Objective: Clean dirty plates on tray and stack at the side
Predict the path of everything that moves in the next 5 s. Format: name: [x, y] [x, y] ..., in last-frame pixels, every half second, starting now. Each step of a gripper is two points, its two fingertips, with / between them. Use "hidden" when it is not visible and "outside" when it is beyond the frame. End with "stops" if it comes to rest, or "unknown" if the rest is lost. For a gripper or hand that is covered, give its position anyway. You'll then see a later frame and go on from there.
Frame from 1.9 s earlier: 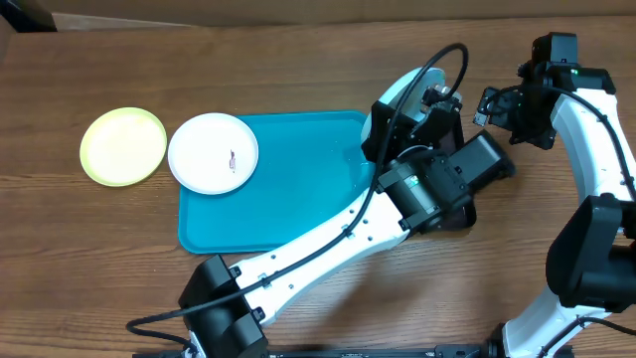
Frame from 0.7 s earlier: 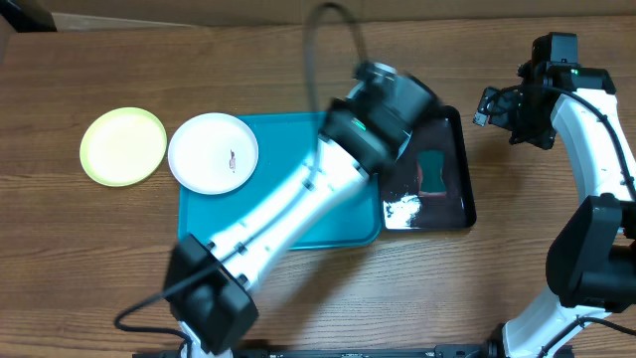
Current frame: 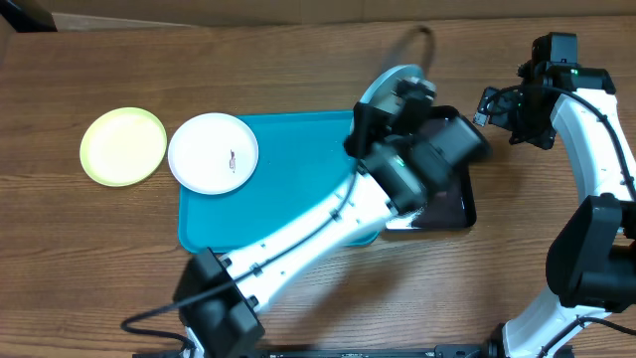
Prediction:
light blue plate: [388, 109] [285, 98] [67, 137] [86, 137] [103, 137] [116, 140] [121, 145] [121, 145] hidden [121, 145] [121, 145]
robot's left gripper: [354, 108]/[354, 108] [223, 109]/[224, 109] [45, 175]/[45, 175] [51, 174]/[51, 173] [80, 165]/[80, 165] [76, 187]/[101, 148] [115, 154]/[149, 118] [167, 159]/[207, 130] [167, 165]/[209, 136] [152, 169]/[198, 139] [154, 168]/[192, 147]

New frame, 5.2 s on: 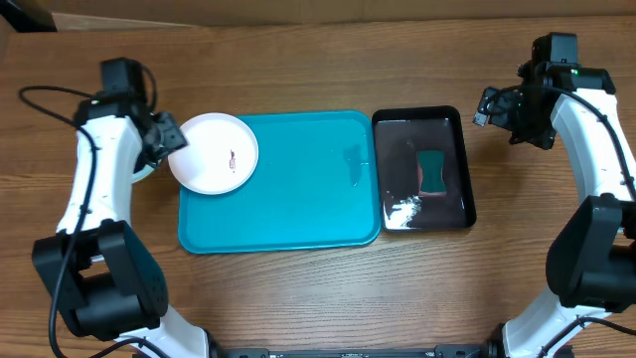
pale pink plate: [213, 153] [213, 153] [213, 153] [247, 153] [290, 168] [290, 168] [282, 167] stops
robot's left gripper: [146, 158]/[173, 143] [159, 163]/[168, 159] [167, 165]/[171, 163] [208, 169]/[208, 169] [241, 170]/[258, 164] [245, 156]/[256, 154] [242, 165]/[258, 164] [239, 154]/[259, 152] [231, 168]/[250, 166] [232, 174]/[250, 171] [232, 175]/[250, 172]
robot's right gripper: [477, 127]/[523, 141] [477, 127]/[523, 141] [477, 127]/[523, 141] [476, 127]/[523, 141] [476, 127]/[523, 141] [477, 127]/[523, 141] [477, 119]/[523, 133] [478, 108]/[524, 121] [456, 122]/[485, 131] [420, 175]/[450, 172] [420, 190]/[450, 187]

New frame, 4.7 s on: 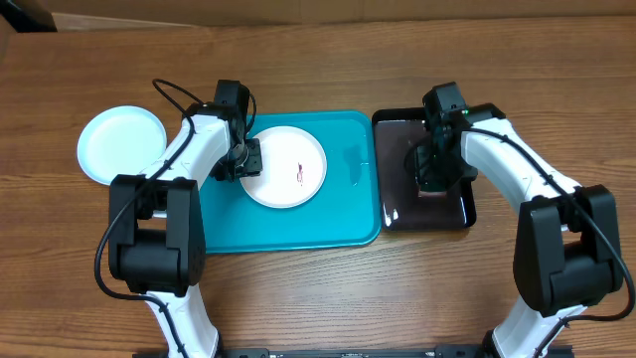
pale pink plate: [282, 167] [282, 167] [282, 167] [282, 167] [282, 167] [283, 167] [289, 168] [295, 169] [302, 170] [308, 171] [313, 171]
robot's left gripper: [232, 175]/[250, 172] [232, 175]/[250, 172] [231, 175]/[251, 172] [230, 176]/[251, 172] [229, 177]/[252, 173] [235, 171]/[248, 169] [246, 178]/[246, 178] [252, 178]/[252, 177] [260, 181]/[260, 181] [261, 178]/[261, 178] [272, 181]/[272, 181]
robot's right gripper: [425, 184]/[452, 181] [432, 194]/[435, 194] [425, 182]/[436, 181] [423, 171]/[431, 170] [422, 184]/[440, 182] [431, 184]/[431, 184] [433, 189]/[434, 189] [434, 183]/[434, 183] [435, 183]/[436, 183] [436, 185]/[436, 185] [437, 172]/[437, 172]

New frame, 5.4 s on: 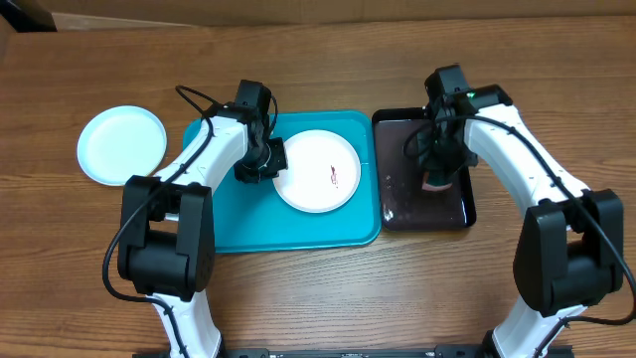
green and pink sponge: [437, 170] [441, 162] [440, 153] [427, 152] [389, 154] [345, 159] [347, 167] [346, 174] [334, 180] [364, 179] [404, 176]
robot's left gripper: [272, 176]/[273, 175] [271, 179]/[274, 178] [274, 181]/[274, 181] [282, 182]/[282, 182] [282, 182]/[282, 182] [282, 182]/[282, 182] [282, 182]/[282, 182] [282, 182]/[282, 182] [280, 182]/[280, 182] [280, 182]/[280, 182] [274, 183]/[288, 179]
robot's right gripper: [435, 173]/[435, 173] [439, 158]/[439, 158] [437, 153]/[437, 153] [424, 156]/[425, 156] [375, 144]/[376, 144] [347, 156]/[348, 156] [354, 164]/[355, 164] [355, 176]/[355, 176] [330, 185]/[330, 185] [339, 166]/[340, 166] [432, 156]/[432, 156]

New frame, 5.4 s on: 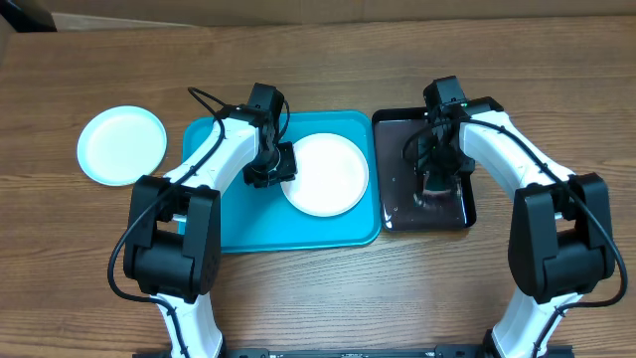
pale pink plate: [325, 174] [325, 174] [324, 152] [346, 132] [382, 124] [406, 115] [414, 103] [418, 93] [418, 89] [419, 87] [356, 101]
robot's left gripper: [273, 183]/[289, 179] [274, 185]/[286, 182] [280, 162]/[280, 162] [298, 126]/[298, 126] [344, 120]/[344, 120] [355, 103]/[355, 103] [357, 96]/[357, 96] [380, 90]/[380, 90] [381, 87]/[381, 87] [386, 84]/[386, 84] [312, 93]/[313, 93]
robot's right gripper: [423, 177]/[451, 175] [454, 124]/[502, 132] [476, 122]/[524, 135] stops

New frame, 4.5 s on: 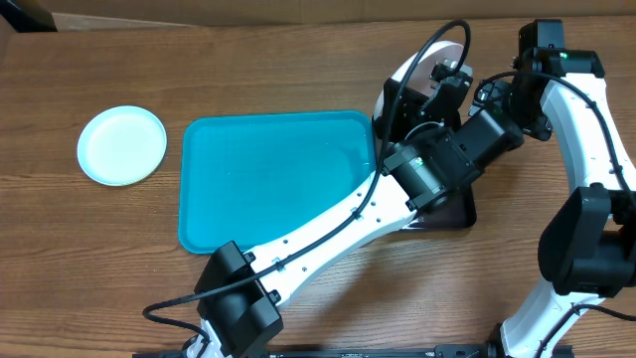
pale pink plate: [419, 87] [356, 101] [199, 94] [110, 117] [117, 143] [121, 145] stops
robot's left gripper: [386, 84]/[386, 84] [312, 93]/[313, 93] [158, 122]/[159, 122] [74, 150]/[75, 149] [69, 166]/[83, 147] [107, 150]/[139, 117] [121, 146]/[152, 114] stops
robot's right gripper: [476, 122]/[524, 135] [476, 122]/[524, 135] [476, 122]/[524, 135] [476, 122]/[524, 135] [476, 122]/[524, 135] [476, 122]/[524, 135] [476, 122]/[523, 135] [476, 122]/[524, 135] [446, 111]/[496, 118] [422, 108]/[487, 98] [563, 218]/outside

